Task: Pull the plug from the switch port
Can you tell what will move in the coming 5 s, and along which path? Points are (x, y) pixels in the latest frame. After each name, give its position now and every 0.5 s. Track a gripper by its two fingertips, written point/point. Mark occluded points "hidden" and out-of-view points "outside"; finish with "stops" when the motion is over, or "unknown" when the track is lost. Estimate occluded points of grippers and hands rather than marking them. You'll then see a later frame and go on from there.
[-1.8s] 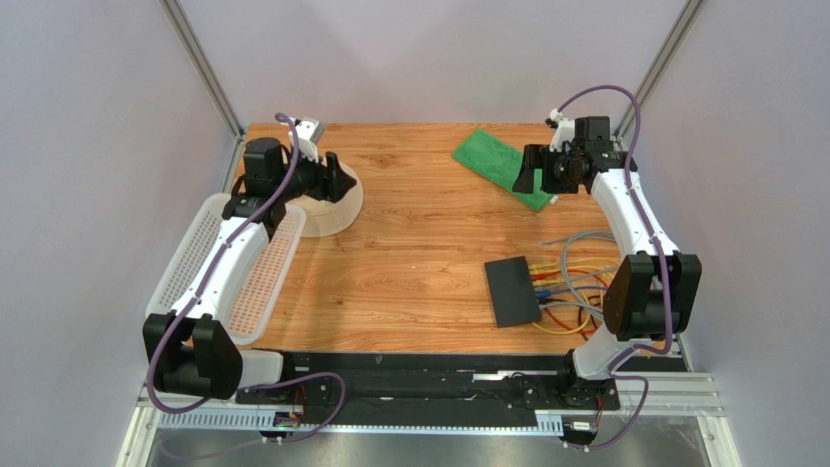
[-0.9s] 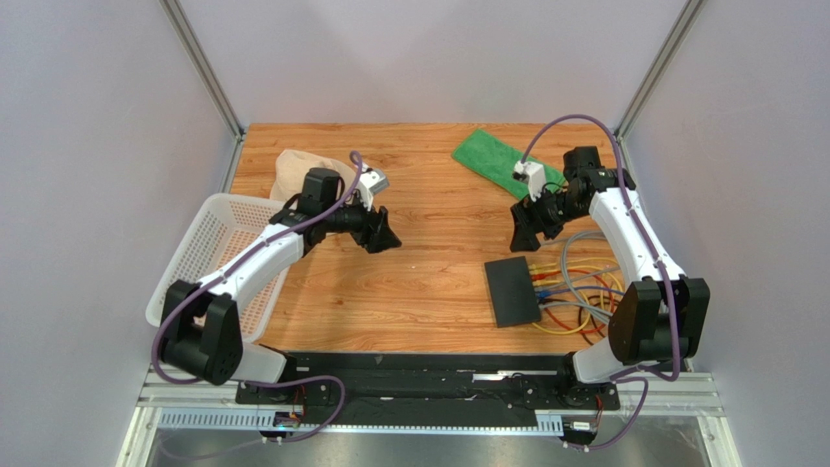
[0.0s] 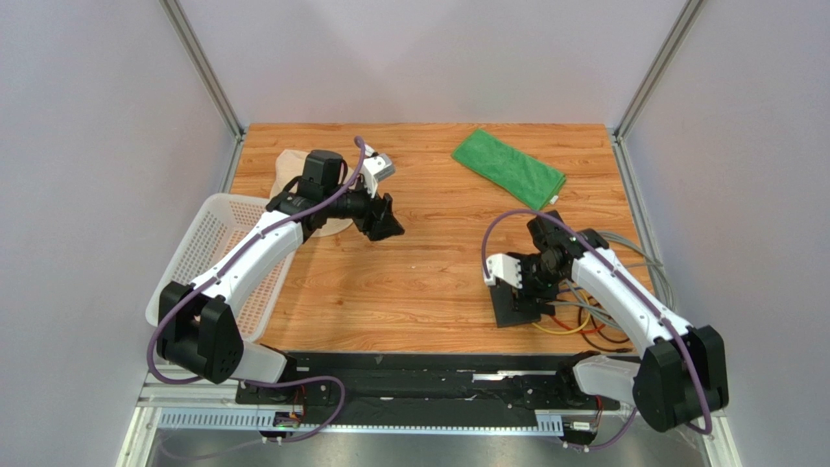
black network switch: (512, 292) (512, 291) (506, 279) (499, 268) (494, 259) (494, 259) (494, 259) (494, 259) (493, 259) (474, 264) (437, 268)
yellow ethernet cable: (586, 285) (586, 285) (584, 279) (576, 270) (571, 263) (571, 263) (571, 263) (571, 263) (570, 263) (548, 260) (513, 253)
yellow ethernet cable: (584, 292) (583, 292) (581, 285) (574, 277) (568, 270) (568, 270) (568, 270) (568, 270) (567, 270) (546, 266) (511, 258)
robot's left gripper: (392, 215)/(404, 231) (390, 214)/(403, 230) (385, 219)/(398, 235) (367, 221)/(383, 236) (352, 218)/(370, 233) (364, 216)/(381, 227) (366, 217)/(383, 227) (366, 218)/(384, 228) (367, 218)/(384, 228) (365, 219)/(383, 229) (361, 223)/(378, 233)
robot's right gripper: (530, 312)/(527, 282) (538, 325)/(527, 292) (529, 316)/(517, 289) (488, 292)/(476, 271) (456, 274)/(449, 253) (472, 236)/(485, 224) (484, 245)/(501, 237) (497, 250)/(519, 241) (500, 254)/(524, 244) (478, 257)/(500, 244) (434, 254)/(454, 237)

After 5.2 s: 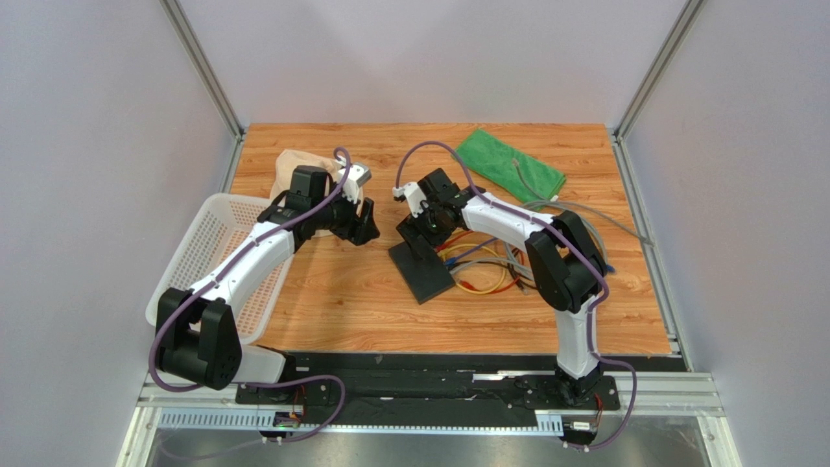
black network switch: (421, 269) (421, 269) (421, 269) (423, 267) (429, 257) (424, 253) stops
robot's left gripper: (360, 222)/(378, 233) (361, 238)/(378, 247) (375, 254)/(379, 256) (384, 253)/(388, 255) (403, 233)/(406, 234) (403, 229)/(412, 231) (380, 184)/(396, 193) (382, 221)/(400, 226) (391, 223)/(410, 227) (402, 229)/(419, 235) (408, 231)/(422, 237)
robot's right gripper: (416, 256)/(435, 238) (439, 231)/(453, 214) (472, 280)/(473, 278) (466, 287)/(467, 285) (459, 292)/(459, 289) (448, 294)/(449, 287) (453, 231)/(464, 209) (452, 220)/(475, 213) (439, 234)/(458, 226) (447, 224)/(457, 220) (451, 238)/(459, 234)

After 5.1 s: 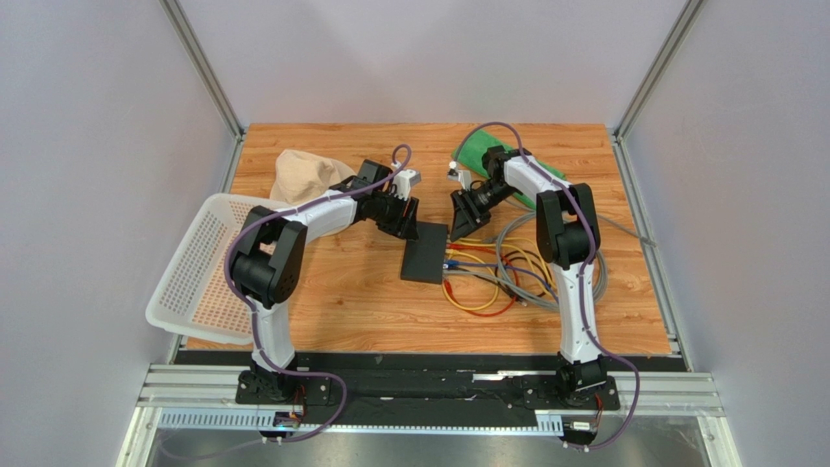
yellow ethernet cable: (504, 266) (504, 266) (504, 266) (504, 266) (504, 266) (504, 266) (503, 269) (503, 271) (503, 283) stops
yellow ethernet cable: (502, 270) (502, 270) (502, 270) (502, 270) (502, 270) (502, 270) (501, 272) (501, 275) (501, 288) stops
robot's left gripper: (407, 233)/(418, 238) (416, 238)/(416, 238) (417, 237)/(417, 237) (419, 236)/(419, 236) (419, 236)/(419, 236) (420, 236)/(420, 236) (420, 236)/(420, 236) (421, 236)/(421, 236) (424, 238)/(424, 238) (418, 238)/(425, 244) (406, 242)/(416, 249)

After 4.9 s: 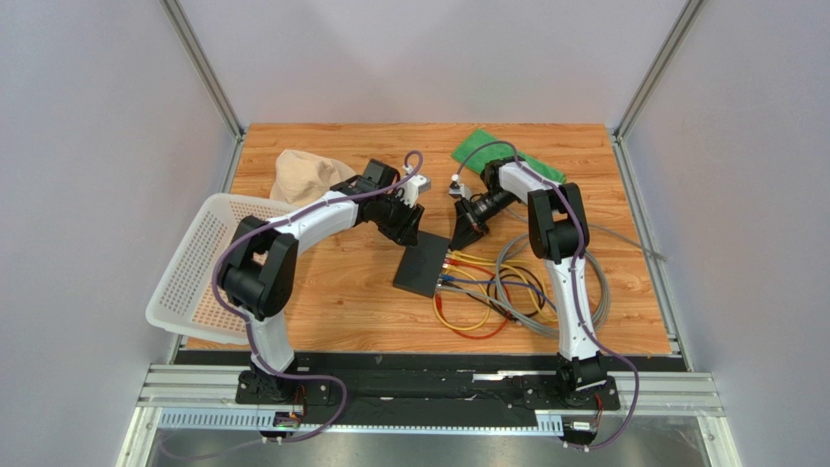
robot's left gripper: (407, 236)/(417, 244) (409, 244)/(415, 247) (410, 242)/(414, 245) (413, 242)/(417, 245) (415, 240)/(419, 243) (419, 238)/(423, 242) (419, 238)/(424, 241) (420, 237)/(424, 241) (410, 234)/(427, 247) (419, 246)/(428, 254) (423, 242)/(432, 251)

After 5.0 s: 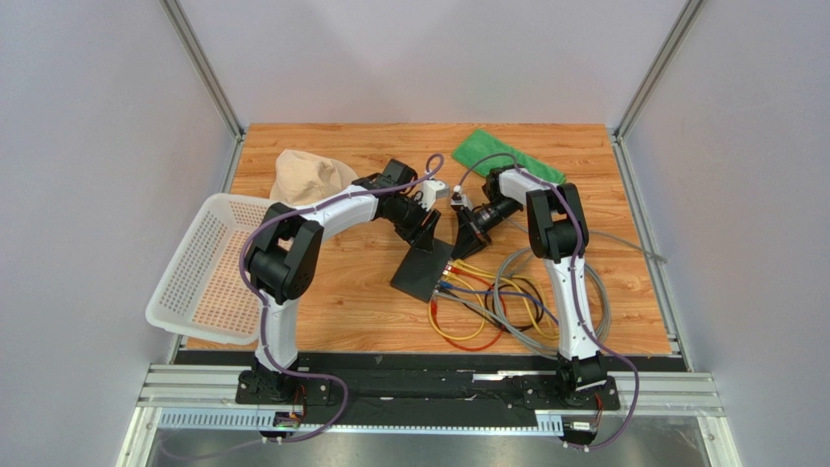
yellow ethernet cable: (507, 297) (508, 298) (511, 302) (513, 305) (529, 284) (537, 273) stops
robot's left gripper: (423, 242)/(432, 251) (423, 242)/(433, 252) (423, 241)/(434, 252) (424, 241)/(434, 252) (424, 241)/(434, 252) (421, 241)/(433, 253) (409, 239)/(423, 253) (394, 248)/(410, 262) (406, 248)/(418, 257) stops
robot's right gripper: (454, 260)/(455, 261) (454, 260)/(455, 261) (460, 264)/(461, 265) (465, 267)/(465, 268) (487, 217)/(488, 217) (509, 204)/(517, 201) (490, 169)/(512, 156) (441, 239)/(456, 237) (448, 246)/(457, 243) (453, 262)/(461, 262) (452, 262)/(459, 262)

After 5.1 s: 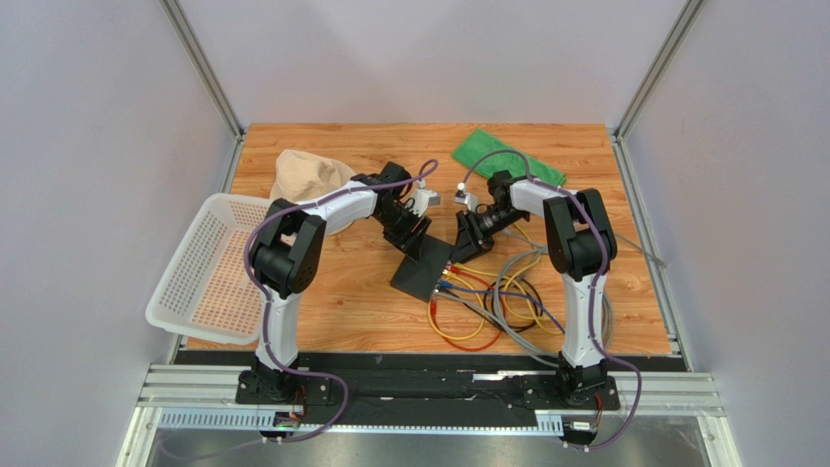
yellow ethernet cable: (499, 293) (499, 293) (499, 293) (499, 293) (499, 293) (501, 295) (505, 299) (515, 303) (524, 272) stops
robot's left gripper: (409, 253)/(419, 260) (409, 253)/(419, 261) (409, 253)/(419, 261) (409, 253)/(419, 261) (409, 253)/(419, 261) (410, 254)/(420, 261) (410, 254)/(420, 261) (410, 254)/(420, 261) (410, 254)/(420, 261) (406, 245)/(420, 255) (398, 239)/(413, 251)
robot's right gripper: (452, 262)/(458, 262) (449, 262)/(457, 263) (448, 264)/(453, 265) (451, 265)/(452, 265) (451, 265)/(452, 266) (453, 266)/(454, 267) (454, 267)/(455, 267) (477, 271)/(478, 272) (505, 197)/(506, 196) (515, 183)/(532, 175) (458, 247)/(467, 238)

